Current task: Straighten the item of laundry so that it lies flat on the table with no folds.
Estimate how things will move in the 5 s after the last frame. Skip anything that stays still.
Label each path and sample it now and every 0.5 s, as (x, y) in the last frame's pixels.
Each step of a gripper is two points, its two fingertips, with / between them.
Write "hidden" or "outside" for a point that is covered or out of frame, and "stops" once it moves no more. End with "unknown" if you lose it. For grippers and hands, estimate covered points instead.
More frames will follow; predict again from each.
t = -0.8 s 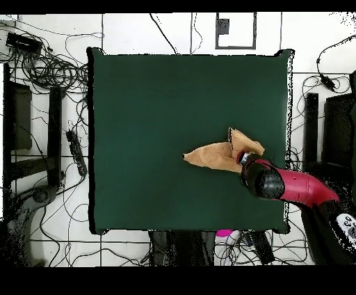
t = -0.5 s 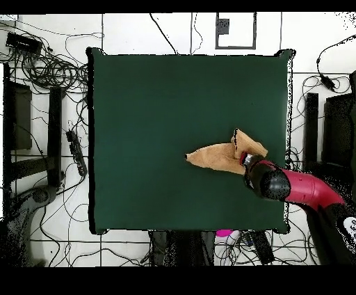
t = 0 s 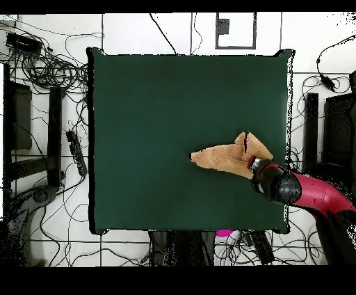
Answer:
gripper: (257, 161)/(257, 161) (258, 161)/(258, 161) (253, 160)/(262, 165) (259, 158)/(268, 163) (263, 156)/(274, 162) (254, 148)/(265, 153) (240, 139)/(250, 144) (241, 135)/(251, 141) (259, 155)/(268, 163) (276, 178)/(282, 188) (287, 172)/(293, 182)

